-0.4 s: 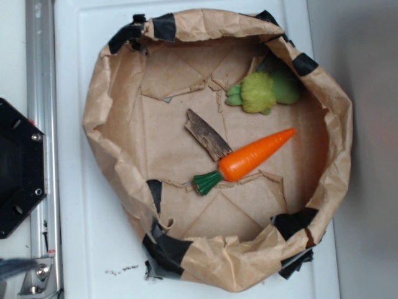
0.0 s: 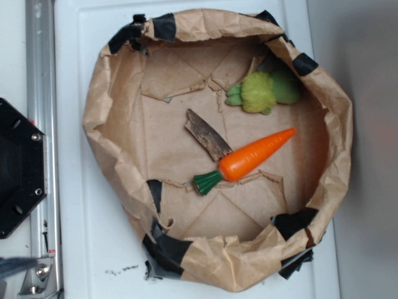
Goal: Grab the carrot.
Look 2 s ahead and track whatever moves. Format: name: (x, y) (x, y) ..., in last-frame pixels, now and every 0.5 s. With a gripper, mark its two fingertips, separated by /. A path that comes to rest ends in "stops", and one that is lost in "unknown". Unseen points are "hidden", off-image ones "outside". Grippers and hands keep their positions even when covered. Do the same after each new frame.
orange toy carrot: (245, 159) (245, 159) (245, 159) (236, 149) (226, 139)
black robot gripper: outside (204, 169)/(193, 103) (254, 173)/(241, 128) (241, 164)/(231, 124) (229, 156)/(221, 120)

